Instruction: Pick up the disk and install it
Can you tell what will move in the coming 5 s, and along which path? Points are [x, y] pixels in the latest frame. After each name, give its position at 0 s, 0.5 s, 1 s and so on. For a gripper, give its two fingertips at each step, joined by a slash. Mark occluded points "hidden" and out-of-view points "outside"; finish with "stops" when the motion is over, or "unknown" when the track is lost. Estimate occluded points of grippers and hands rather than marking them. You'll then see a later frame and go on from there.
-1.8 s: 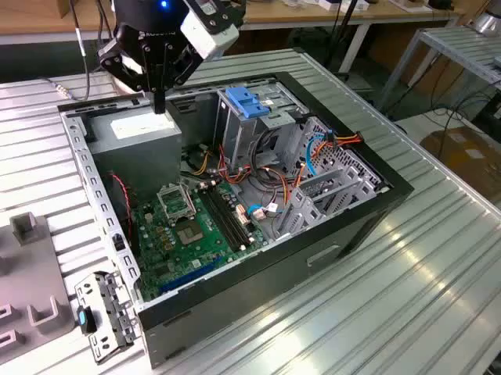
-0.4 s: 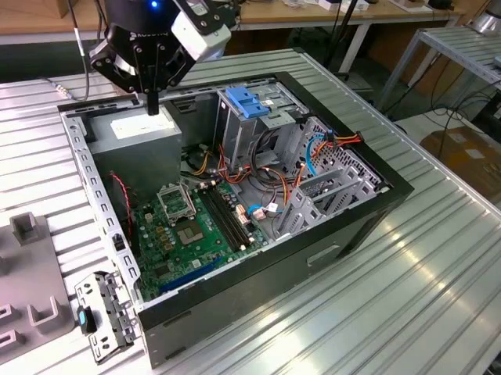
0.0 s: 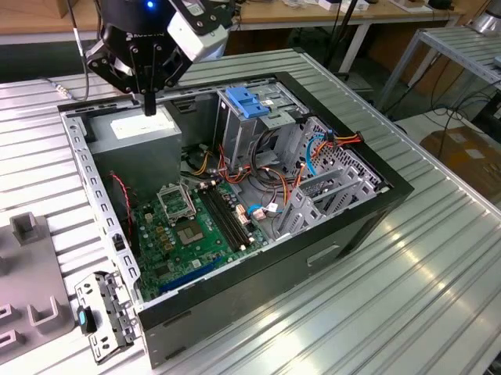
gripper: [149, 113]/[149, 113] [147, 114]/[146, 114] [144, 115]/[144, 115] [142, 115]/[141, 115] [139, 116]/[139, 116] [136, 117]/[135, 117] [132, 118]/[131, 118] [127, 119]/[127, 119] [123, 119]/[123, 120] [119, 120]/[119, 121] [115, 121]/[115, 122]

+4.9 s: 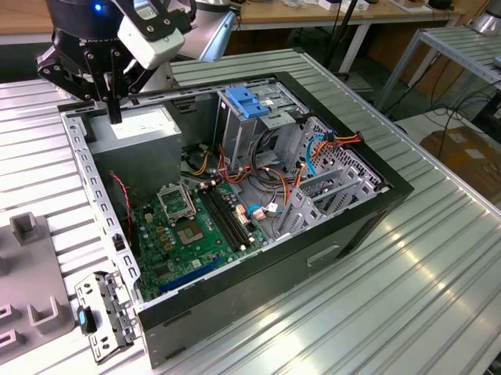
gripper: [116, 121]/[116, 121] [111, 123]/[110, 123] [103, 124]/[103, 124] [93, 127]/[93, 127] [81, 127]/[81, 127] [61, 128]/[60, 128] [34, 133]/[33, 133] [33, 133]/[32, 133] [18, 137]/[17, 137] outside outside

